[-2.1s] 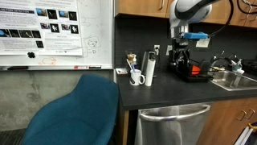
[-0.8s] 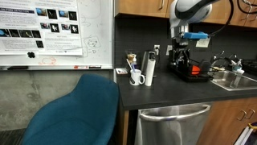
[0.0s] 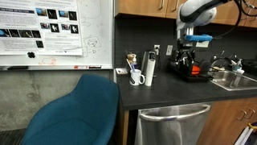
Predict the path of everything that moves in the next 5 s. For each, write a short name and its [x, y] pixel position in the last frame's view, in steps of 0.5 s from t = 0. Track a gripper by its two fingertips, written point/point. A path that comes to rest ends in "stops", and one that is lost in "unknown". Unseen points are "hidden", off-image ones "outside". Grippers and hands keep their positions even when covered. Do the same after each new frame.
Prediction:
gripper: [190, 68]/[178, 69] [194, 69]/[181, 67] [198, 67]/[185, 64] [201, 64]/[188, 61] [202, 62]/[190, 59] [201, 62]/[189, 59] [201, 62]/[189, 59] [201, 62]/[189, 59] [196, 64]/[185, 60] [194, 60]/[184, 56] [195, 60]/[185, 56]

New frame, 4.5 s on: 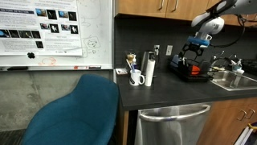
gripper: [194, 60]/[184, 56] [195, 60]/[185, 56] [195, 60]/[185, 56] [196, 61]/[186, 58] [196, 61]/[186, 58] [195, 61]/[185, 58] [195, 61]/[185, 58] [194, 61]/[184, 58] [195, 62]/[185, 58] [196, 61]/[186, 58] [200, 60]/[189, 58]

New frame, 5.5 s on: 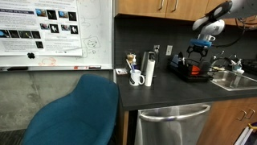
gripper: [200, 61]/[189, 58] [196, 62]/[186, 59] [194, 61]/[184, 57] [194, 61]/[184, 57] [195, 62]/[185, 58] [197, 61]/[186, 58] [198, 61]/[187, 58] [199, 60]/[189, 58] [203, 61]/[192, 58] [206, 62]/[194, 60] [202, 62]/[191, 59]

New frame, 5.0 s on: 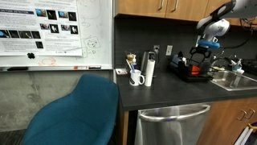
gripper: [202, 62]/[191, 59] [200, 61]/[190, 58] [196, 60]/[187, 57] [194, 60]/[185, 58] [193, 60]/[184, 58] [192, 61]/[183, 59] [190, 60]/[183, 58] [194, 59]/[185, 57] [195, 60]/[187, 57] stops

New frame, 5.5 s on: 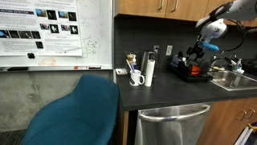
metal tongs: [186, 66] [186, 66] [186, 66] [186, 66] [187, 65] [188, 63] [189, 61] [190, 58] [192, 55] [193, 55] [190, 60]
gripper: [194, 61]/[187, 59] [194, 61]/[186, 58] [190, 60]/[186, 59] [190, 60]/[187, 59] [191, 59]/[189, 59] [193, 58]/[191, 57] [195, 54]/[193, 53] [198, 50]/[196, 49] [200, 46]/[198, 45] [202, 46]/[200, 44] [198, 51]/[196, 49]

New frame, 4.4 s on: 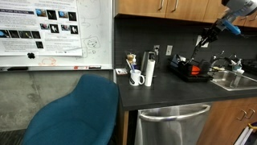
metal tongs: [194, 55] [191, 58] [186, 67] [181, 76] [179, 86] [181, 95] stops
gripper: [202, 46]/[200, 44] [199, 50]/[197, 48] [193, 58]/[191, 57] [187, 70]/[185, 68] [182, 74]/[179, 73] [179, 76]/[176, 75] [180, 75]/[174, 74] [194, 74]/[181, 72] [206, 80]/[191, 79] stops

